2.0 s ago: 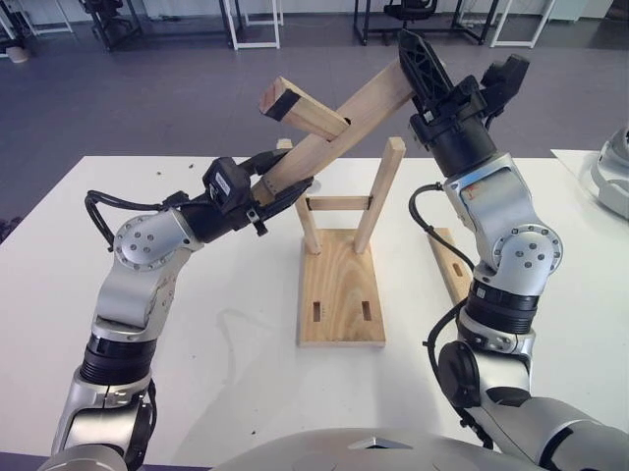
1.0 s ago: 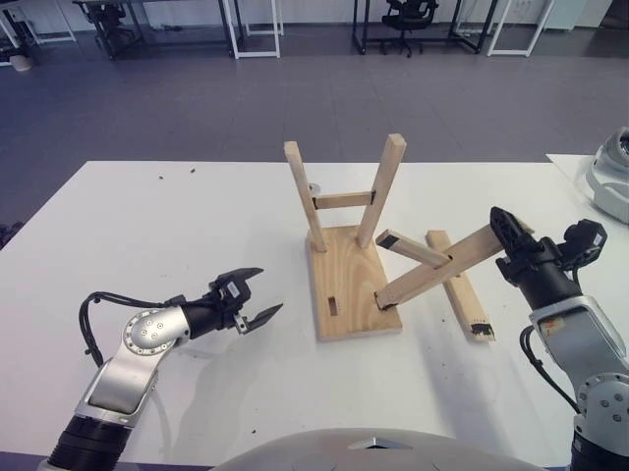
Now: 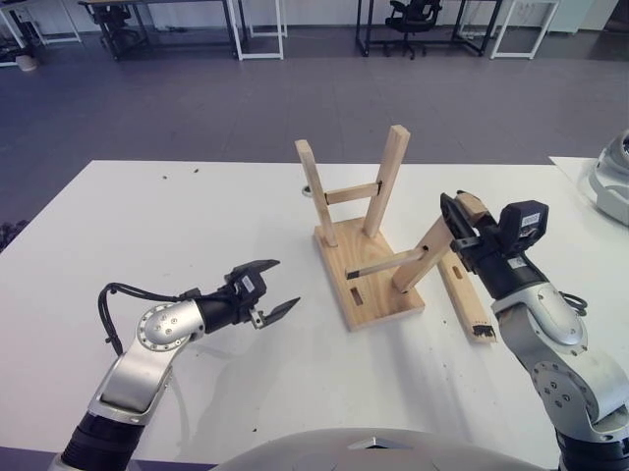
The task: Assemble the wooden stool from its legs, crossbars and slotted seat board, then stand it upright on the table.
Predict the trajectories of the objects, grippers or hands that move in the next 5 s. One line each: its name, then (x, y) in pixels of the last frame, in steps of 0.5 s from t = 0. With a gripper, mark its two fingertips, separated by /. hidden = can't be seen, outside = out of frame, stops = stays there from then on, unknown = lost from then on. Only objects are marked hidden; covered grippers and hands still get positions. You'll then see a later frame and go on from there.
slotted wooden seat board: (367, 272) (367, 271) (365, 271) (365, 270) (366, 270) (367, 270) (366, 270) (355, 268) (342, 265) (331, 264) (324, 263)
wooden stool leg: (437, 244) (439, 239) (437, 238) (437, 238) (440, 238) (440, 238) (439, 238) (420, 242) (398, 245) (380, 247) (372, 245)
wooden stool leg: (462, 285) (462, 285) (460, 283) (501, 171) (386, 57) (311, 42) (266, 196) (257, 239) (256, 246) (259, 243) (269, 236)
wooden stool leg: (316, 193) (314, 191) (313, 190) (313, 190) (313, 190) (313, 190) (313, 190) (309, 186) (305, 182) (300, 180) (298, 178)
wooden stool leg: (386, 182) (384, 179) (382, 177) (382, 177) (382, 177) (382, 177) (382, 177) (381, 178) (379, 180) (373, 182) (370, 182)
wooden crossbar with black ends: (386, 263) (387, 260) (385, 259) (385, 259) (387, 259) (387, 259) (386, 259) (367, 257) (344, 256) (328, 253) (320, 245)
wooden crossbar with black ends: (353, 193) (351, 191) (349, 189) (349, 189) (349, 189) (349, 189) (349, 189) (346, 189) (342, 188) (336, 187) (333, 185)
left gripper: (280, 262)/(301, 297) (275, 255)/(297, 289) (265, 235)/(290, 267) (264, 142)/(300, 170) (265, 25)/(300, 30) (234, 0)/(268, 0) (226, 153)/(249, 152) (221, 200)/(241, 197) (215, 210)/(234, 205) (226, 207)/(247, 202) (246, 200)/(268, 196)
right gripper: (442, 193)/(464, 191) (444, 135)/(480, 125) (440, 276)/(478, 273) (488, 187)/(519, 180) (376, 86)/(408, 44) (347, 73)/(392, 3) (405, 237)/(435, 204) (399, 287)/(423, 261) (374, 299)/(395, 268) (372, 280)/(396, 248) (404, 204)/(436, 176)

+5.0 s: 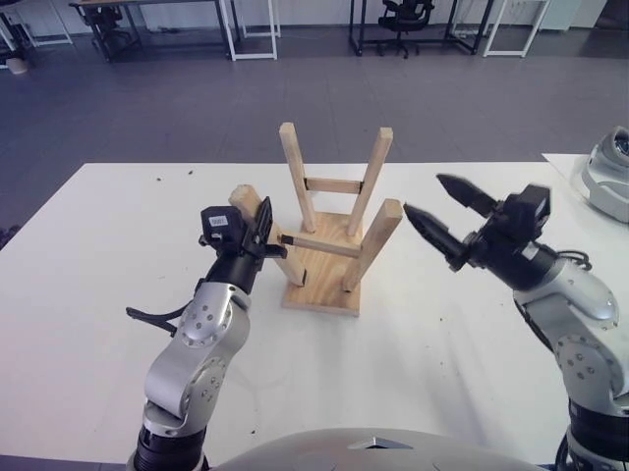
slotted wooden seat board: (324, 263) (328, 260) (333, 258) (346, 259) (349, 259) (348, 258) (348, 259) (342, 267) (337, 275) (333, 282) (336, 282)
wooden stool leg: (372, 245) (376, 243) (380, 240) (403, 243) (408, 243) (408, 243) (404, 242) (355, 250) (306, 258) (268, 263) (273, 258)
wooden stool leg: (269, 236) (278, 231) (285, 227) (304, 236) (307, 240) (307, 240) (307, 240) (299, 226) (292, 212) (287, 200) (294, 199)
wooden stool leg: (298, 178) (305, 175) (310, 173) (313, 174) (313, 176) (313, 176) (313, 177) (339, 186) (365, 196) (387, 203) (392, 205)
wooden stool leg: (370, 182) (374, 180) (381, 179) (387, 175) (386, 176) (386, 176) (386, 177) (393, 209) (400, 240) (406, 266) (408, 266)
wooden crossbar with black ends: (320, 245) (325, 241) (330, 238) (352, 247) (356, 250) (356, 250) (353, 248) (328, 242) (303, 236) (284, 231) (289, 228)
wooden crossbar with black ends: (333, 185) (339, 183) (345, 182) (350, 182) (349, 182) (349, 182) (350, 183) (363, 201) (377, 220) (388, 235) (391, 235)
left gripper: (246, 200)/(268, 196) (258, 193)/(281, 190) (263, 189)/(287, 186) (290, 152)/(325, 156) (311, 133)/(341, 159) (253, 13)/(283, 16) (304, 144)/(327, 163) (287, 180)/(308, 201) (271, 216)/(289, 239) (256, 250)/(272, 275) (248, 276)/(267, 302)
right gripper: (404, 204)/(436, 176) (321, 146)/(365, 102) (308, 220)/(319, 177) (317, 203)/(332, 154) (387, 160)/(418, 132) (439, 75)/(471, 62) (402, 151)/(427, 140) (400, 197)/(422, 180) (398, 243)/(418, 220) (398, 284)/(416, 256) (403, 304)/(423, 278)

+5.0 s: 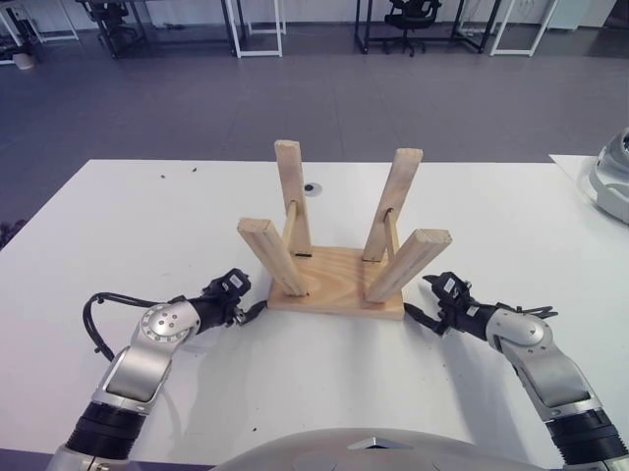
slotted wooden seat board: (336, 282) (340, 293) (341, 301) (340, 306) (357, 258) (373, 253) (370, 251) (364, 245) stops
wooden stool leg: (273, 258) (284, 216) (282, 224) (281, 228) (285, 202) hidden hidden hidden hidden hidden hidden
wooden stool leg: (294, 199) (291, 238) (290, 244) (291, 245) (292, 264) (290, 326) (288, 334) (287, 326) stops
wooden stool leg: (392, 205) (382, 240) (382, 243) (383, 247) (403, 254) (434, 323) (431, 339) (419, 339) stops
wooden stool leg: (408, 266) (393, 218) (391, 223) (394, 229) (409, 194) hidden hidden hidden hidden hidden hidden
wooden crossbar with black ends: (289, 228) (299, 240) (297, 247) (299, 251) hidden hidden hidden hidden hidden hidden hidden
wooden crossbar with black ends: (391, 235) (371, 242) (370, 248) (372, 253) hidden hidden hidden hidden hidden hidden hidden
left gripper: (248, 276)/(267, 302) (230, 251)/(253, 282) (255, 276)/(267, 309) (268, 292)/(272, 317) (254, 252)/(255, 270) (244, 256)/(245, 248) (203, 232)/(218, 222) (155, 197)/(188, 192) (163, 186)/(200, 188) (137, 200)/(178, 196) (125, 181)/(167, 177)
right gripper: (403, 304)/(423, 278) (428, 289)/(445, 262) (408, 308)/(421, 275) (395, 318)/(405, 290) (441, 249)/(447, 232) (470, 229)/(472, 240) (473, 223)/(482, 232) (470, 217)/(490, 215) (476, 202)/(513, 203) (487, 203)/(528, 205) (480, 192)/(521, 193)

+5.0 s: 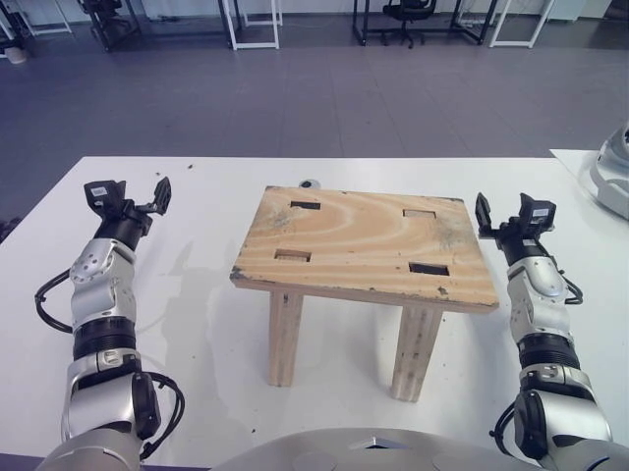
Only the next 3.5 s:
left gripper: (125, 181)/(167, 177) (119, 185)/(162, 181) (113, 190)/(156, 185) (110, 192)/(155, 188) (114, 193)/(158, 189) (118, 193)/(161, 191) (122, 191)/(166, 190) (125, 189)/(169, 189)
right gripper: (480, 192)/(521, 193) (473, 194)/(514, 194) (467, 195)/(507, 196) (465, 197)/(505, 197) (471, 197)/(511, 198) (476, 198)/(517, 199) (482, 200)/(524, 201) (486, 201)/(528, 202)

